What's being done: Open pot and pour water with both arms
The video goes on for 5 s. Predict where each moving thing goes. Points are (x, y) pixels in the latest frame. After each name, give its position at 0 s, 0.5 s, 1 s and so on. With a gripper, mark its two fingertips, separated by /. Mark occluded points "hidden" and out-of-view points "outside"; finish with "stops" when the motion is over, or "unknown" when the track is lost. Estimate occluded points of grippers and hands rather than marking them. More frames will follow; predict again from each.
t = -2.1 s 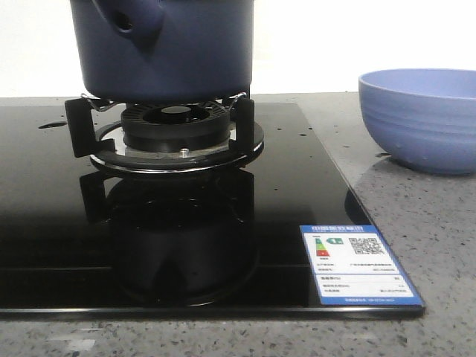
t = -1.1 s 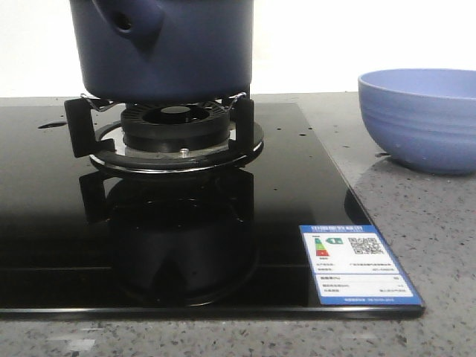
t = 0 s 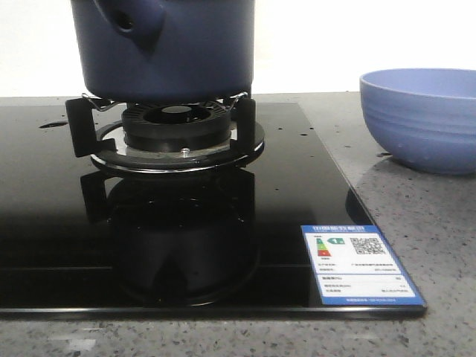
light blue ribbed bowl: (433, 120) (433, 120) (433, 120) (433, 120) (433, 120) (433, 120) (433, 120) (433, 120) (432, 114) (425, 83) (418, 51)

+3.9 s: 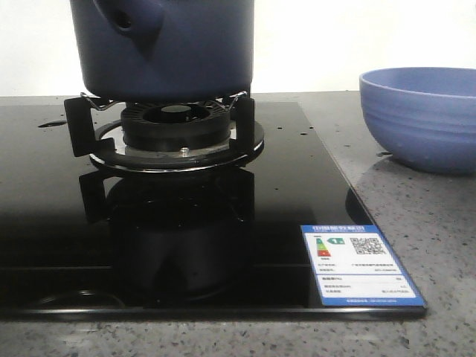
light blue ribbed bowl: (433, 120) (426, 89) (419, 57) (349, 0) hidden hidden hidden hidden hidden hidden hidden

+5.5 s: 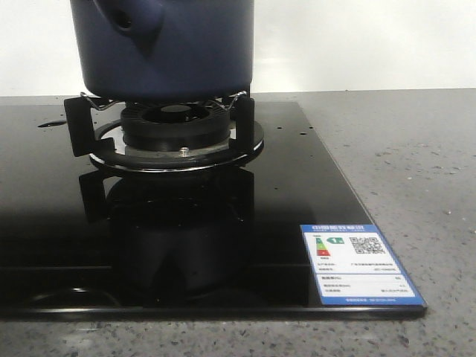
light blue ribbed bowl: hidden (416, 16) (428, 95) (426, 115) (422, 118) stops
right black gripper: outside outside outside (475, 92)/(475, 103) (469, 60)/(475, 82) outside outside outside outside outside outside

